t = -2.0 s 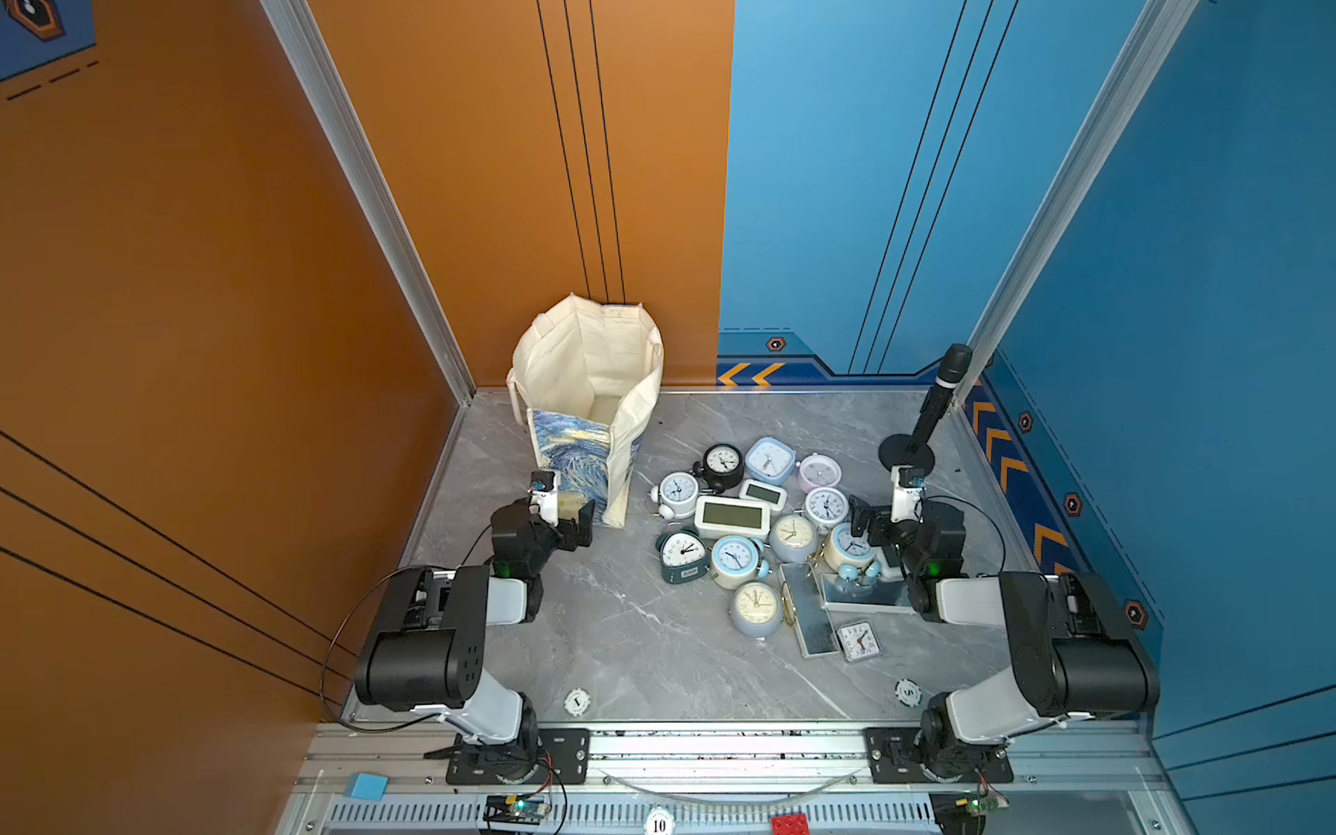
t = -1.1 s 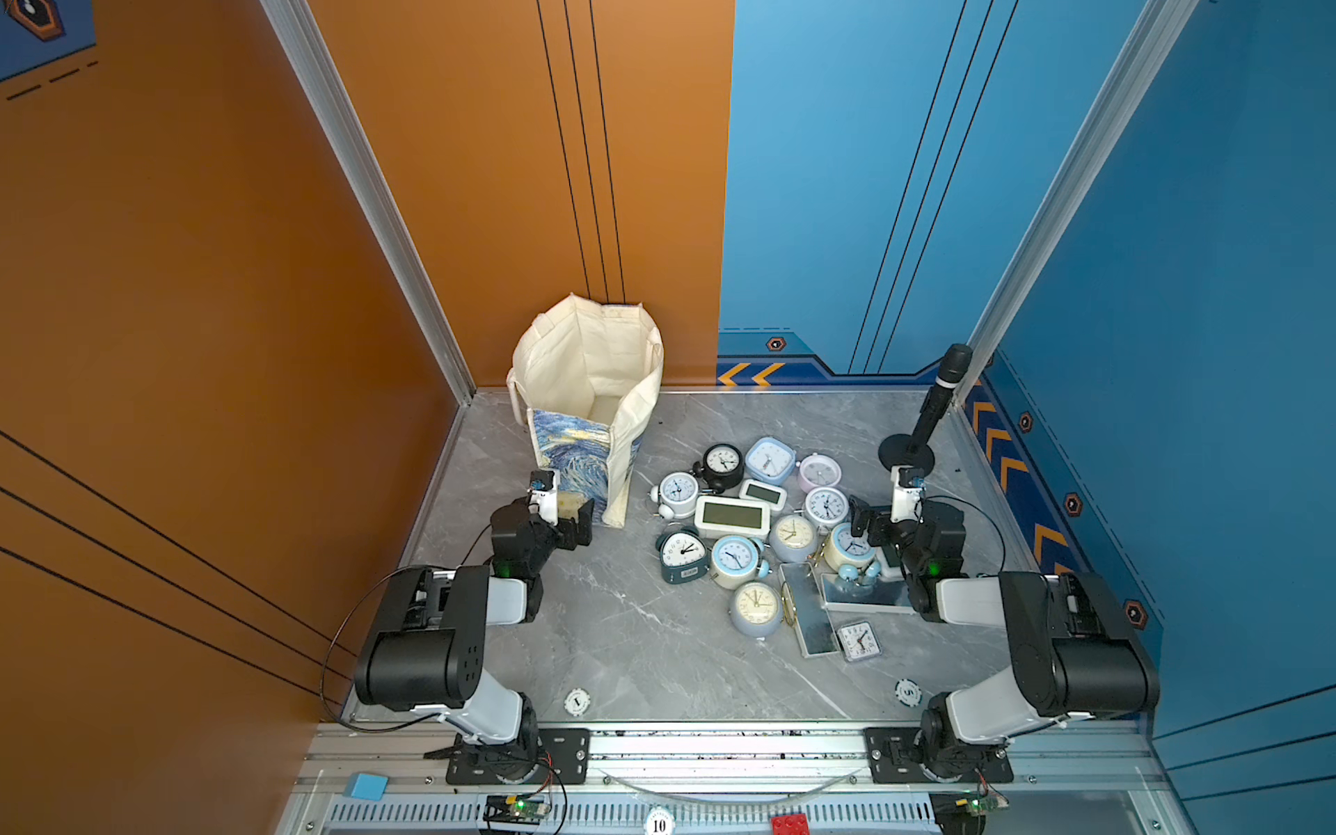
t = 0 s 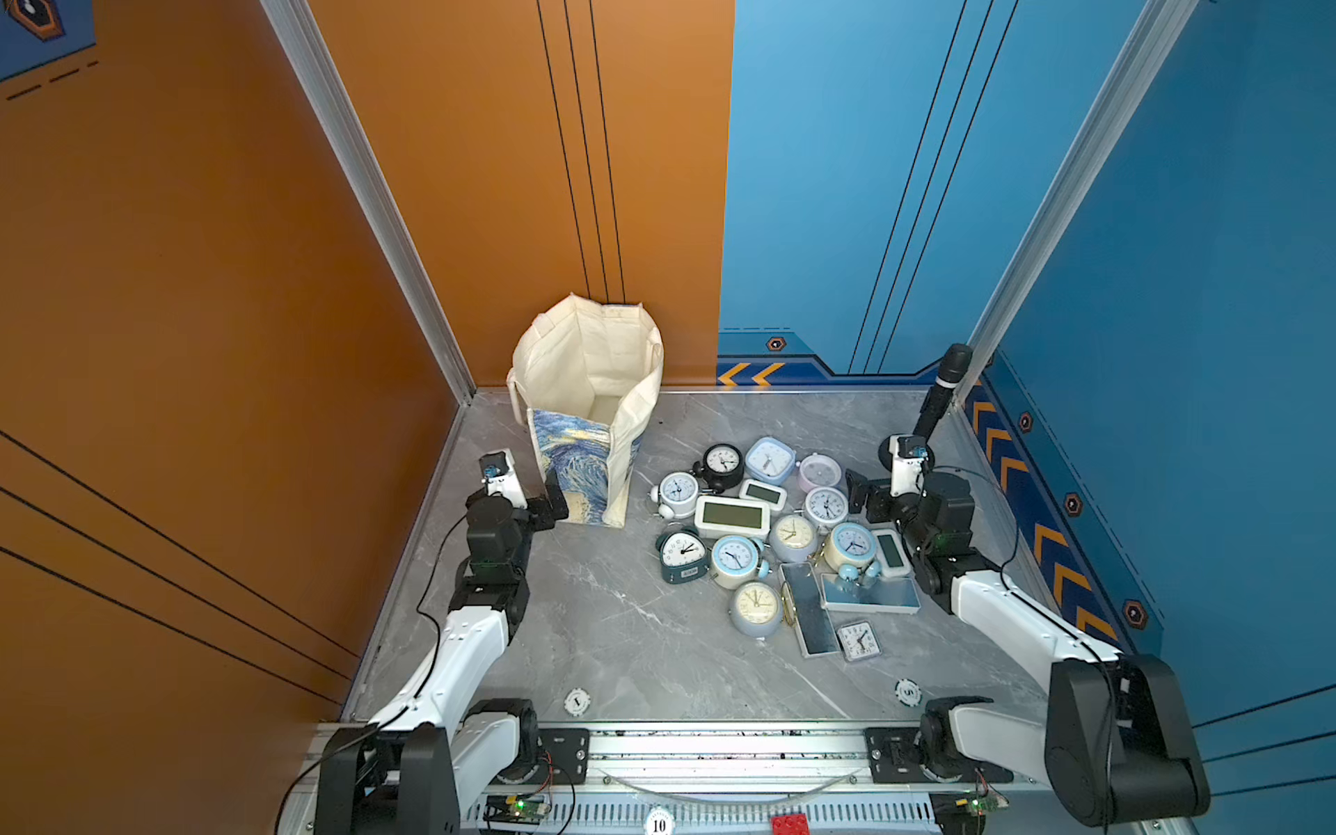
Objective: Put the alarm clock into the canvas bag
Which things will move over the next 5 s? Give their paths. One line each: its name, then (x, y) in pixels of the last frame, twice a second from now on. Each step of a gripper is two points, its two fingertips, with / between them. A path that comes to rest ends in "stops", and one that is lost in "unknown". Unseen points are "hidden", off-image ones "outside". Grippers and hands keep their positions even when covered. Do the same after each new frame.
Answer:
cream canvas bag with blue print: (587, 407) (587, 407) (587, 407) (587, 406) (587, 413) (587, 438) (599, 473) (597, 487) stops
robot's left gripper: (502, 482)/(555, 474) (488, 425)/(538, 413) (472, 372)/(511, 359) (502, 361)/(532, 352) (529, 357)/(530, 357) (540, 375)/(541, 375) (558, 416)/(559, 416) (556, 427)/(557, 426) (552, 424)/(553, 424) (557, 423)/(557, 422) (545, 422)/(545, 422)
robot's right gripper: (847, 473)/(898, 468) (831, 425)/(872, 426) (805, 431)/(844, 432) (793, 435)/(832, 435) (797, 438)/(838, 439) (790, 430)/(827, 434) (709, 453)/(745, 454) (644, 472)/(685, 470) (631, 505)/(669, 505) (611, 511)/(642, 515) (629, 491)/(630, 492)

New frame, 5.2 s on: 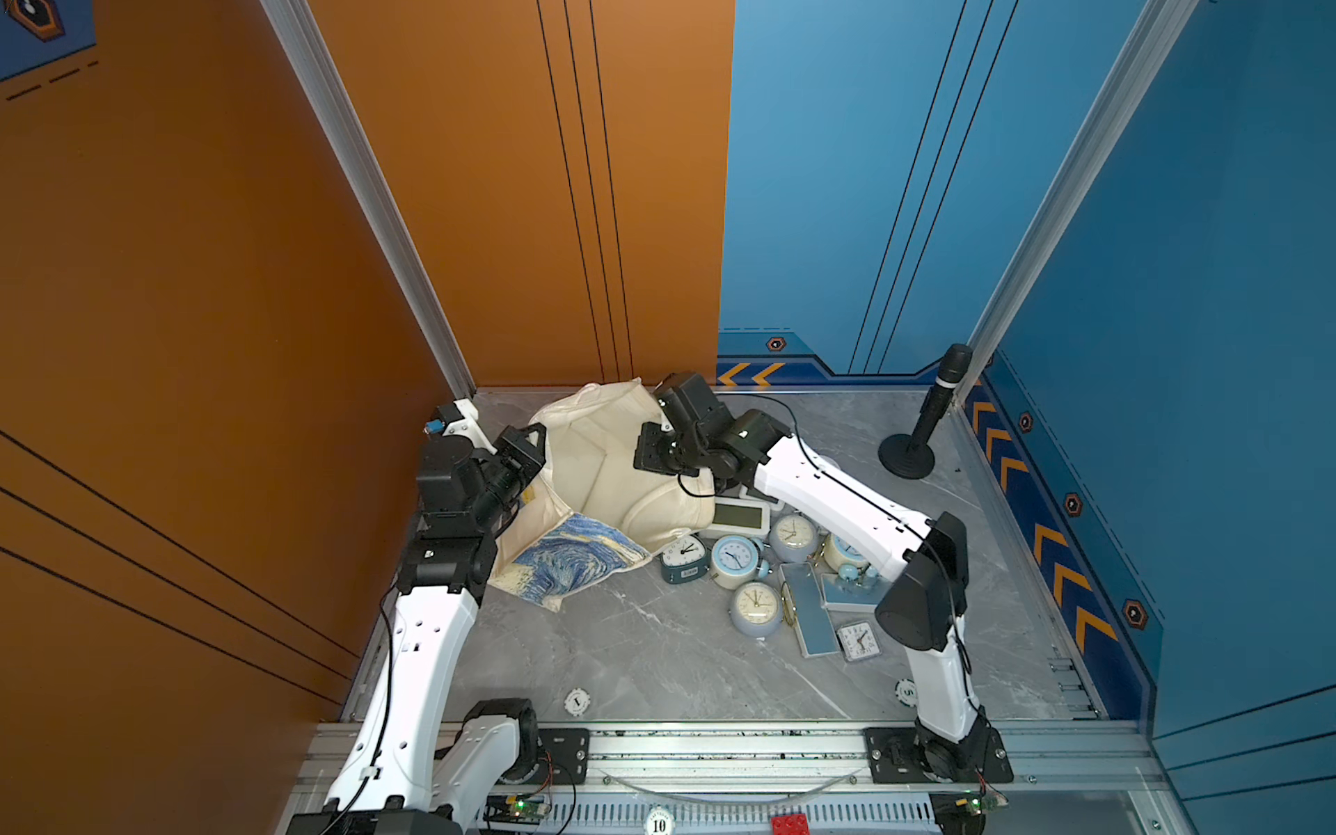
robot's left gripper: (543, 426)/(544, 426) (537, 427)/(538, 427) (533, 429)/(534, 428) (514, 467)/(525, 461) (534, 435)/(557, 429) (632, 452)/(657, 448) (641, 496)/(673, 490) (646, 518)/(654, 516) (614, 470)/(616, 470) (628, 400)/(636, 394) (702, 374)/(730, 363)
robot's right gripper: (636, 455)/(637, 455) (704, 488)/(732, 492) (693, 504)/(695, 504) (689, 461)/(690, 461) (681, 468)/(683, 468) (674, 469)/(675, 469) (667, 469)/(668, 469) (669, 467)/(671, 467) (677, 467)/(678, 467) (648, 464)/(672, 466) (768, 436)/(808, 450)

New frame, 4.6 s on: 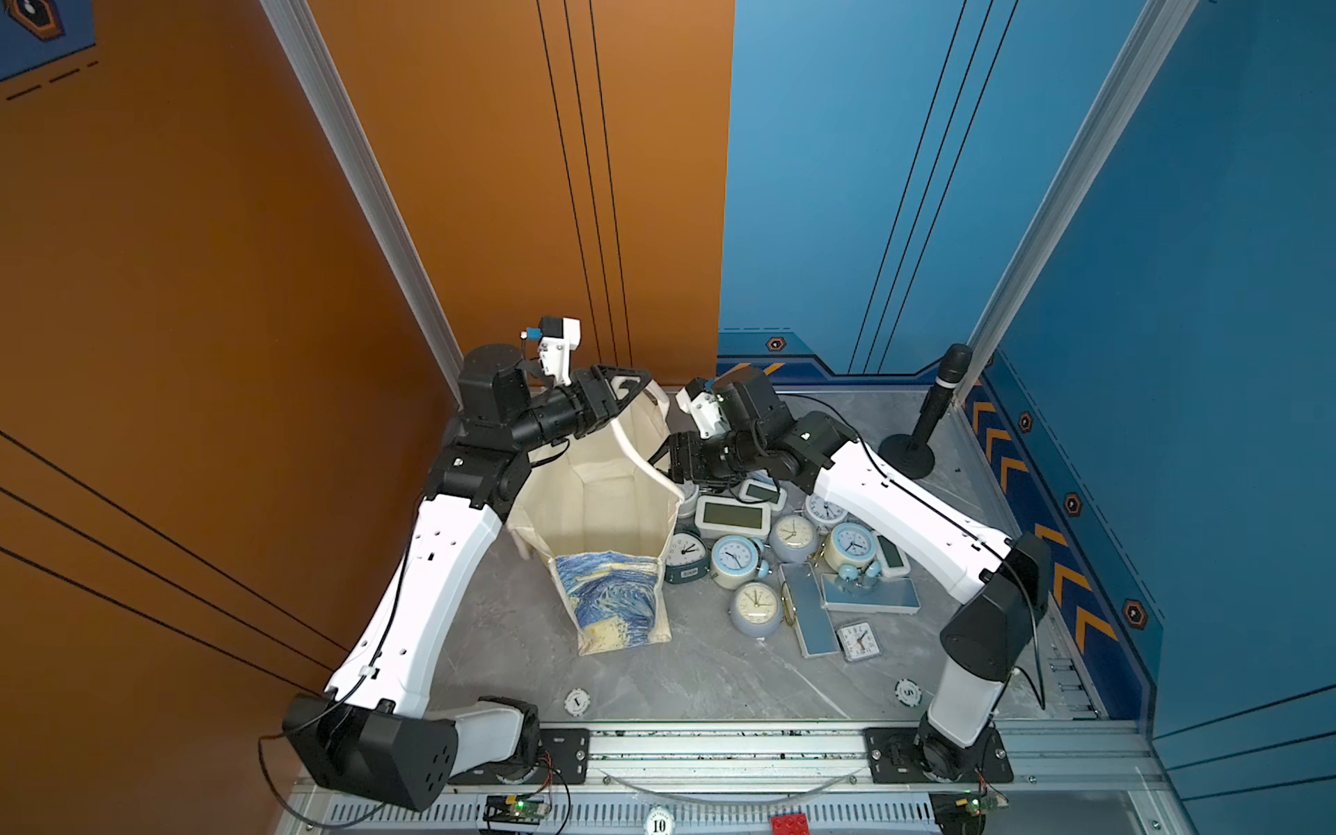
robot's left gripper: (640, 387)/(649, 379) (720, 378)/(754, 371) (663, 415)/(707, 420) (504, 461)/(550, 451) (522, 483)/(523, 482) (526, 464)/(527, 464) (522, 487)/(524, 486) (508, 475)/(535, 469) (503, 446)/(537, 440) (527, 443)/(532, 443) (526, 447)/(528, 446)
robot's right gripper: (648, 467)/(675, 469) (793, 429)/(834, 446) (793, 437)/(836, 452) (727, 453)/(762, 458) (673, 477)/(680, 477) (659, 486)/(660, 486) (666, 515)/(667, 514) (664, 512)/(687, 510) (687, 494)/(710, 493) (707, 489)/(728, 488) (795, 493)/(818, 496)

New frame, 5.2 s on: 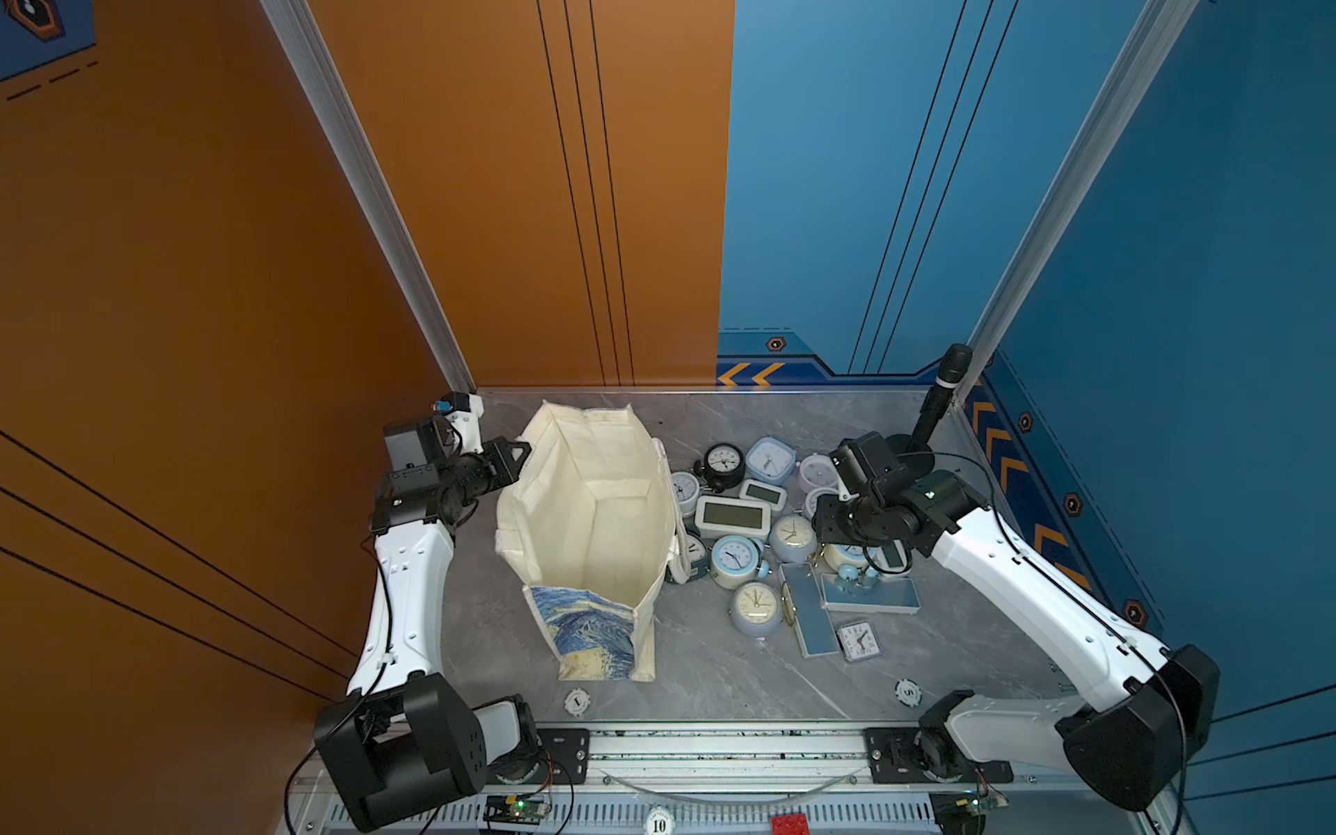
round grey-blue alarm clock with cream face: (756, 610) (756, 610) (756, 610) (756, 610) (756, 610) (755, 610) (754, 610) (751, 601) (747, 591) (694, 523) (641, 456)
robot's right gripper: (813, 523)/(839, 526) (809, 599)/(835, 598) (759, 592)/(788, 590) (745, 616)/(773, 580) (776, 632)/(768, 576) (768, 630)/(757, 578) (764, 638)/(754, 587) (762, 637)/(753, 589) (755, 618)/(750, 565) (715, 550)/(728, 494) (632, 474)/(666, 434)

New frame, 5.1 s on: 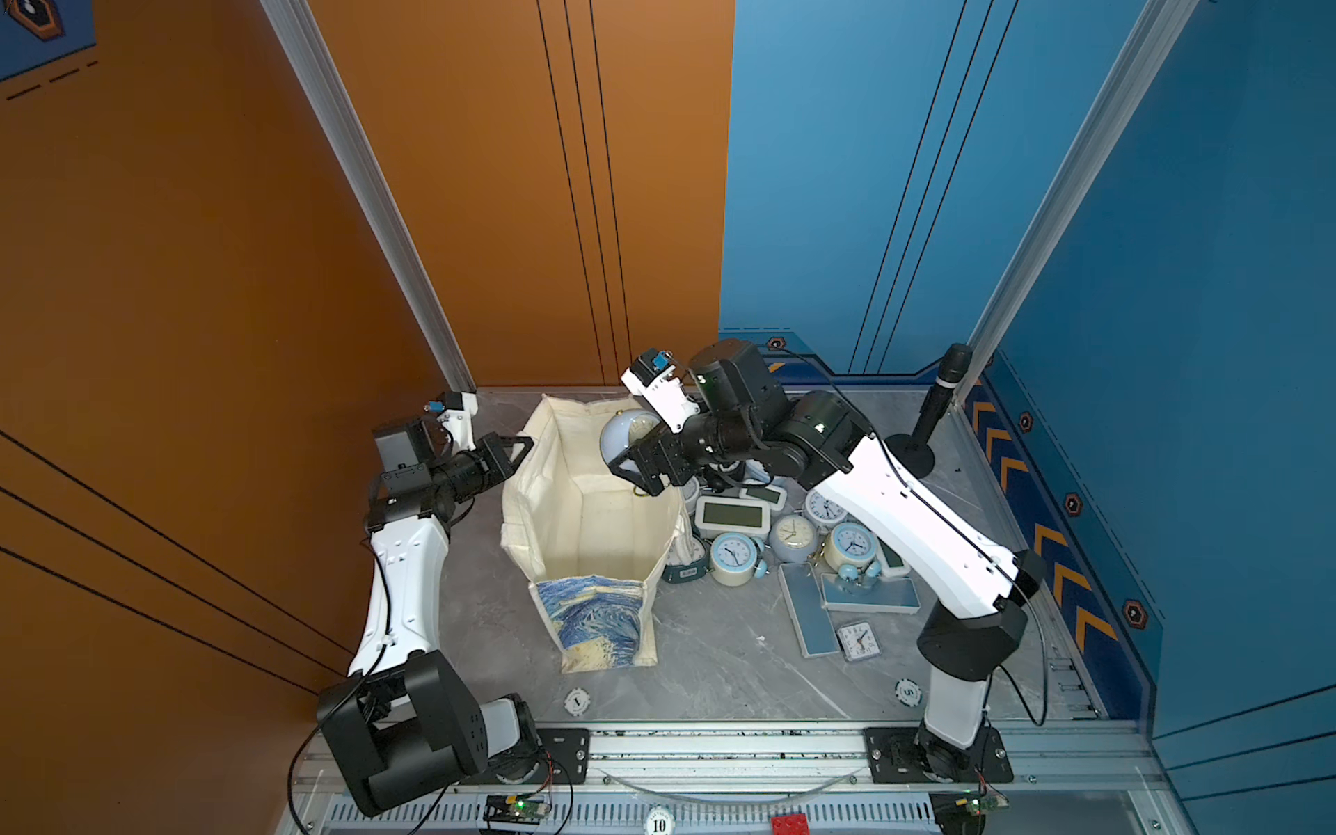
round grey-blue alarm clock with cream face: (630, 443) hidden hidden hidden hidden (605, 511) stops
robot's right gripper: (615, 466)/(653, 431) (574, 466)/(622, 450) (564, 497)/(613, 477) (576, 519)/(621, 503) (581, 532)/(626, 518) (575, 518)/(624, 503) (569, 466)/(624, 453) (649, 424)/(701, 416) (751, 471)/(796, 467) (796, 560)/(839, 558) (792, 608)/(835, 608)

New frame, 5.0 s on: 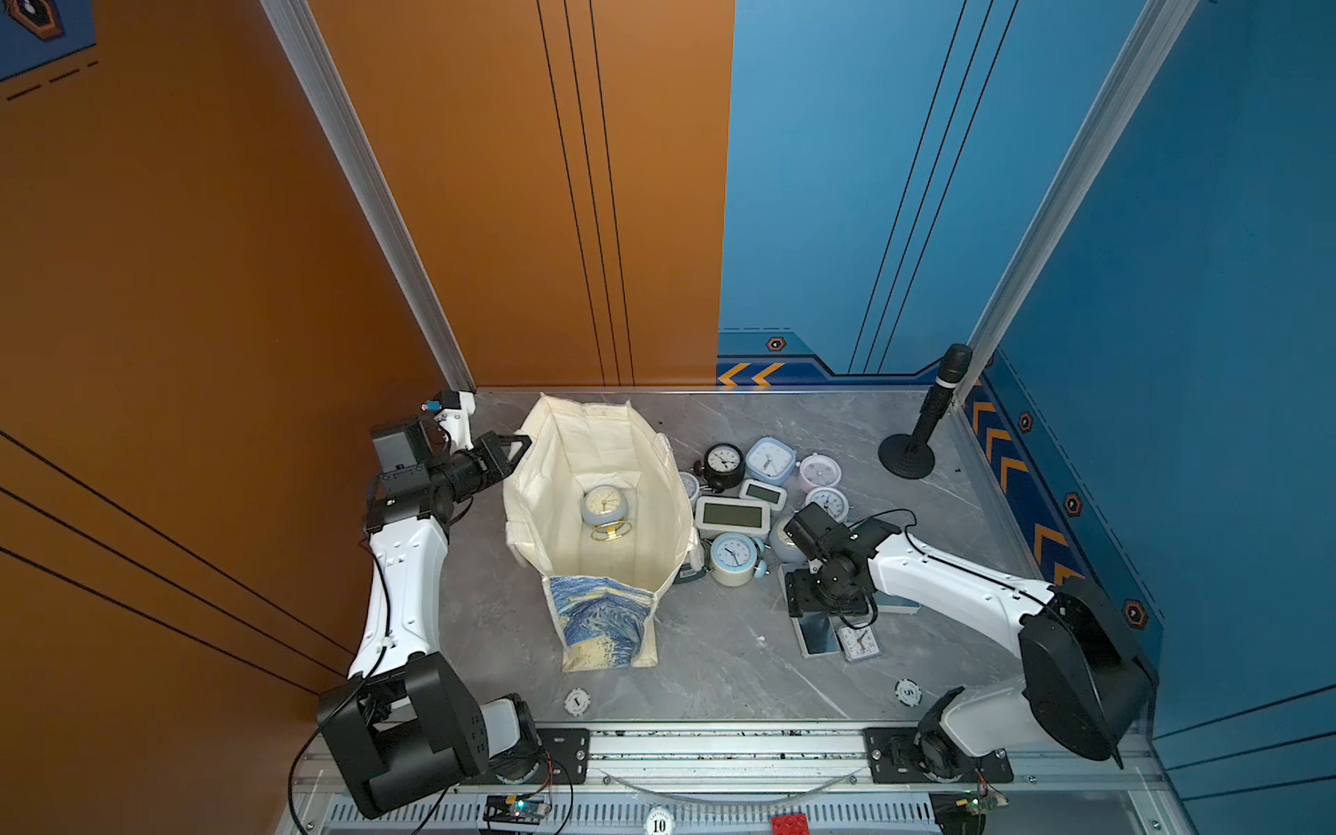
rectangular mirror-faced alarm clock: (808, 610) (808, 610) (798, 579) (789, 549) (727, 490) (644, 475) (590, 505) (582, 551) hidden hidden hidden
robot's right gripper: (792, 608)/(835, 608) (791, 617)/(827, 616) (791, 614)/(824, 614) (771, 556)/(804, 556) (712, 499)/(742, 487) (631, 484)/(660, 465) (579, 521)/(604, 500) (581, 570)/(607, 551) (592, 607)/(617, 587) (600, 625)/(623, 604) (593, 622)/(627, 591)

